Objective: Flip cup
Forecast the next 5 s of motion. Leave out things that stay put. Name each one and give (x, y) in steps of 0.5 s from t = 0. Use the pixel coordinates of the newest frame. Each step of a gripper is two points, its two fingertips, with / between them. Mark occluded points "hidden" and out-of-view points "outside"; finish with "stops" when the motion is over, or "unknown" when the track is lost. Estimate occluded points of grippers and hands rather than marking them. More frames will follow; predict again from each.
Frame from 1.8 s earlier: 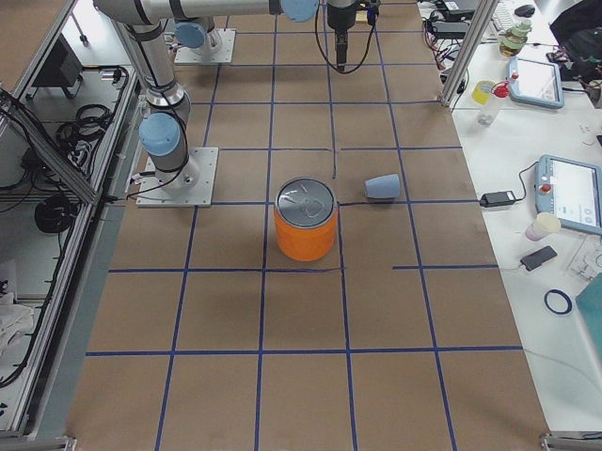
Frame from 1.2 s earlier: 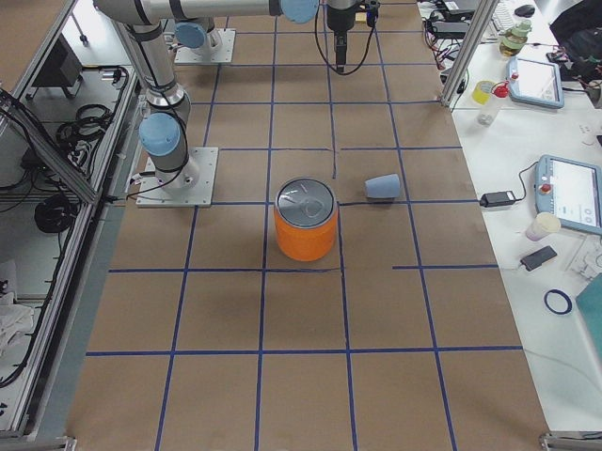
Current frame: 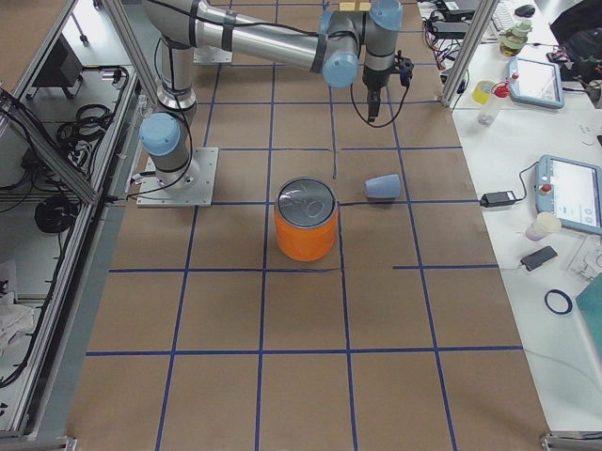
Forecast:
light blue cup: (383, 187) (383, 187) (383, 186) (382, 171) (382, 156) (377, 135) (360, 99) (350, 86) (345, 86) (343, 85) (340, 85)
robot's right gripper: (370, 101)/(371, 121) (386, 153)/(389, 173) (385, 175)/(388, 196) (382, 181)/(385, 201) (384, 171)/(388, 188) (375, 125)/(386, 139) (352, 89)/(367, 97) (342, 83)/(359, 85) (337, 89)/(354, 87) (334, 91)/(351, 89) (331, 89)/(351, 88)

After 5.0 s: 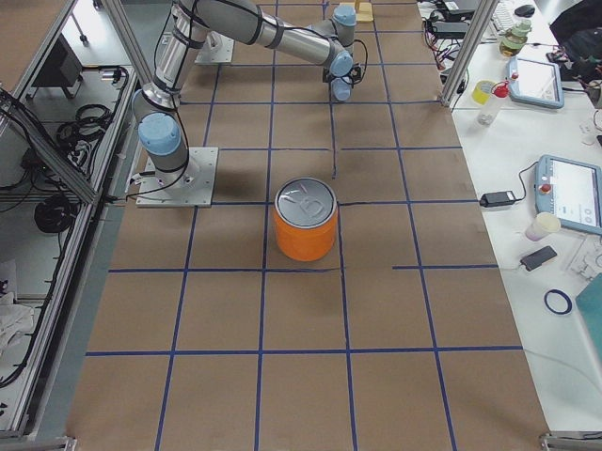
light blue cup: (340, 85) (340, 85) (340, 85) (340, 85) (340, 85) (340, 85) (340, 85) (340, 85) (343, 84) (345, 84) (349, 72)
robot's left gripper: outside outside outside outside/(328, 3) (334, 26)/(337, 25) (337, 51)/(340, 47) (339, 69)/(344, 63) (340, 77)/(346, 69) (345, 79)/(349, 72) (352, 76)/(352, 75) (358, 67)/(358, 66)
robot's right gripper: (331, 89)/(351, 88) (331, 82)/(353, 81) (335, 62)/(359, 62) (324, 55)/(351, 59) (322, 55)/(348, 62) (326, 49)/(342, 63) (321, 46)/(326, 63) (322, 42)/(326, 60) (318, 36)/(322, 54) (315, 36)/(319, 54) (315, 39)/(315, 57)

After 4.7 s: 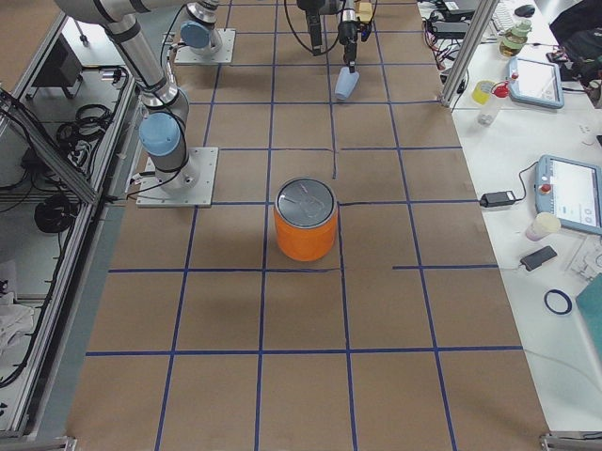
light blue cup: (346, 84) (352, 64) (357, 45) (363, 25) (374, 24) (371, 30) (370, 32) (369, 32) (367, 34) stops
robot's left gripper: (353, 74)/(353, 74) (362, 60)/(363, 60) (364, 44)/(364, 44) (367, 23)/(367, 24) (379, 23)/(379, 24) (374, 31)/(374, 32) (372, 33)/(372, 34) (372, 32)/(372, 33) (370, 26)/(370, 36) (355, 7)/(357, 17) outside
robot's right gripper: (314, 37)/(317, 55) (314, 41)/(313, 59) (314, 43)/(312, 62) (326, 43)/(324, 63) (344, 38)/(343, 58) stops

